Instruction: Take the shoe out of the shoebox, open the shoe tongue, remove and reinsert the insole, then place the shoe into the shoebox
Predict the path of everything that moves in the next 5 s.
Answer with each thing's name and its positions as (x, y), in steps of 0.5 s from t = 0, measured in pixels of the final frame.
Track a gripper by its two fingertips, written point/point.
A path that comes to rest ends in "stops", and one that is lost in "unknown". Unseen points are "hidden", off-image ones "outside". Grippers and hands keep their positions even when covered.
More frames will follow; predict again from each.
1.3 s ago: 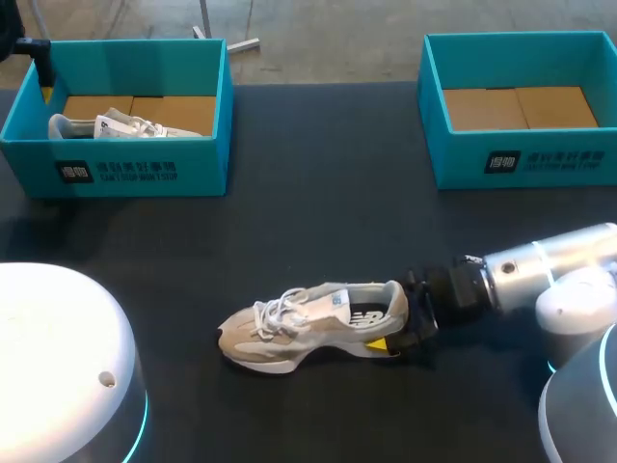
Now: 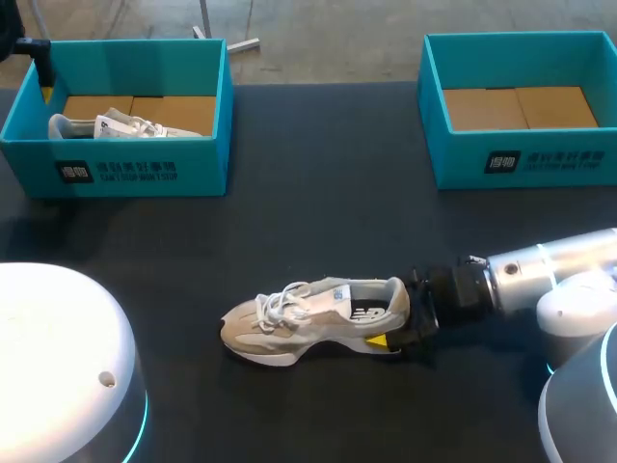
robot's left gripper: (44, 99)/outside (63, 107)/(5, 115) (72, 117)/(22, 137) (94, 133)/(63, 163) (114, 179)/(113, 214) (123, 190)/(144, 218) (168, 237)/(216, 255) (166, 245)/(223, 251) (214, 287)/(274, 284) (263, 298)/(322, 288) (269, 297)/(327, 287)

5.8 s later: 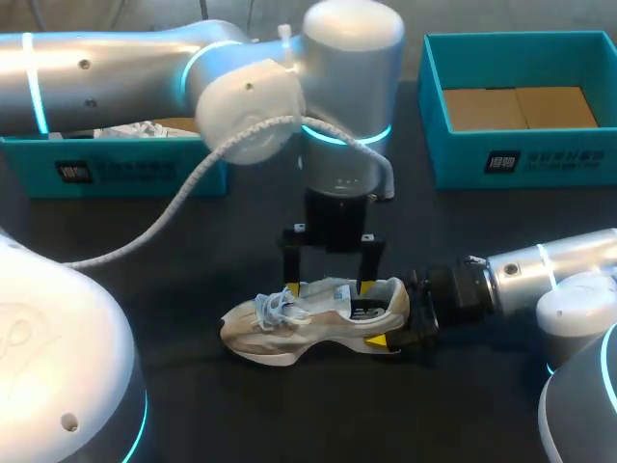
robot's left gripper: (300, 292)/(356, 290) (305, 299)/(358, 299) (297, 301)/(349, 306) (299, 299)/(338, 303) (305, 296)/(335, 298) (303, 292)/(326, 293) (306, 291)/(313, 291) (291, 295)/(294, 295) (245, 310)/(247, 310) (239, 326)/(243, 325) (221, 324)/(252, 322)

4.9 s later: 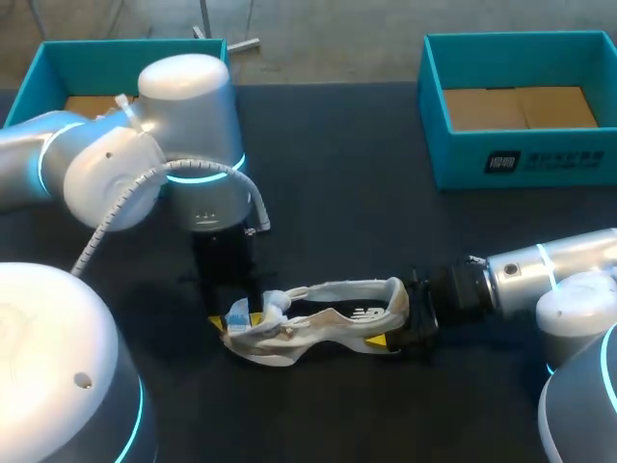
robot's left gripper: (226, 325)/(252, 322) (222, 297)/(250, 295) (236, 267)/(258, 272) (276, 265)/(277, 266) (278, 261)/(279, 261) (313, 270)/(314, 271) (332, 275)/(332, 276) (352, 292)/(352, 293) (364, 306)/(364, 306) (348, 319)/(348, 319) (347, 317)/(347, 318)

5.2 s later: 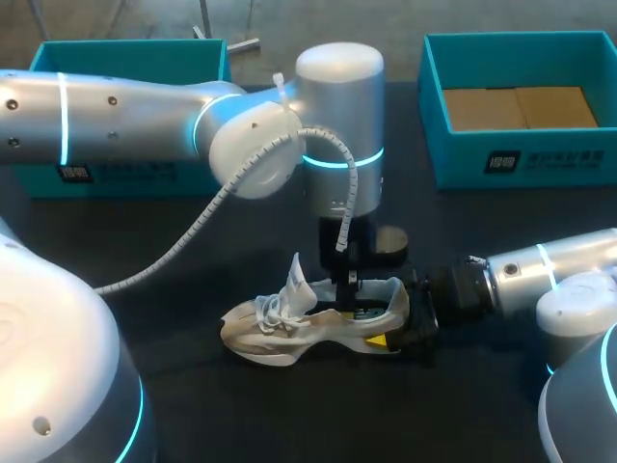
robot's left gripper: (346, 319)/(346, 320) (335, 331)/(335, 332) (332, 335)/(332, 335) (335, 323)/(335, 337) (334, 317)/(334, 333) (332, 317)/(332, 320) (329, 311)/(329, 312) (327, 308)/(327, 310) (333, 305)/(333, 307) (324, 304)/(324, 305) (326, 298)/(325, 312)

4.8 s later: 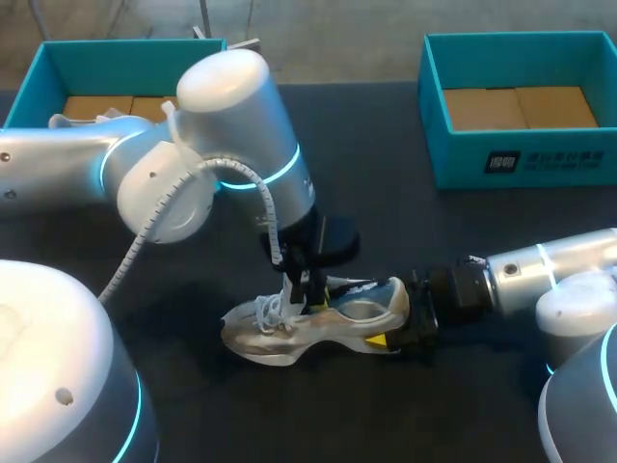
robot's left gripper: (323, 304)/(323, 307) (331, 296)/(329, 309) (341, 295)/(340, 309) (341, 300)/(341, 314) (336, 304)/(335, 319) (346, 314)/(346, 319) (346, 311)/(346, 317) (342, 305)/(342, 318) (342, 311)/(342, 325) (340, 319)/(339, 323) (343, 296)/(343, 307)

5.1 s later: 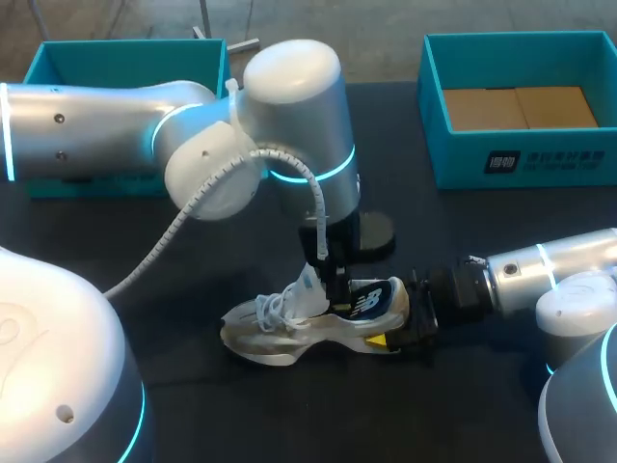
robot's left gripper: (344, 295)/(344, 306) (345, 301)/(345, 309) (343, 310)/(343, 310) (339, 327)/(339, 328) (344, 318)/(344, 336) (344, 321)/(345, 336) (344, 322)/(344, 324) (338, 314)/(338, 315) (333, 303)/(333, 304) (332, 299)/(332, 301) (329, 297)/(329, 298)

